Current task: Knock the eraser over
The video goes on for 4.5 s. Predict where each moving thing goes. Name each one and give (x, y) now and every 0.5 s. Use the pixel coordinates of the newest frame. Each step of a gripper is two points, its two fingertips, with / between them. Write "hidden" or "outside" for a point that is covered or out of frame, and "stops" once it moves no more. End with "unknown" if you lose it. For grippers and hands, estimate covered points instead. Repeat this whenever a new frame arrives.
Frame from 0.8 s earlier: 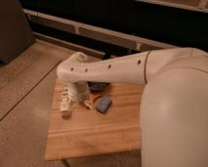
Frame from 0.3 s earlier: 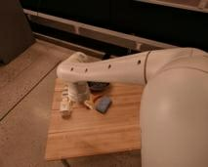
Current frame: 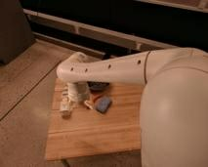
black eraser: hidden hidden hidden hidden (80, 94) (80, 94) (80, 94) (80, 94) (80, 94) (79, 89)
robot's right gripper: (73, 110)/(93, 108) (73, 110)/(93, 108) (73, 110)/(93, 108) (73, 109)/(93, 107) (70, 93)/(90, 88) (69, 91)/(89, 85) (81, 85)/(99, 80) (82, 91)/(98, 88) (82, 96)/(98, 93) (83, 85)/(98, 82)

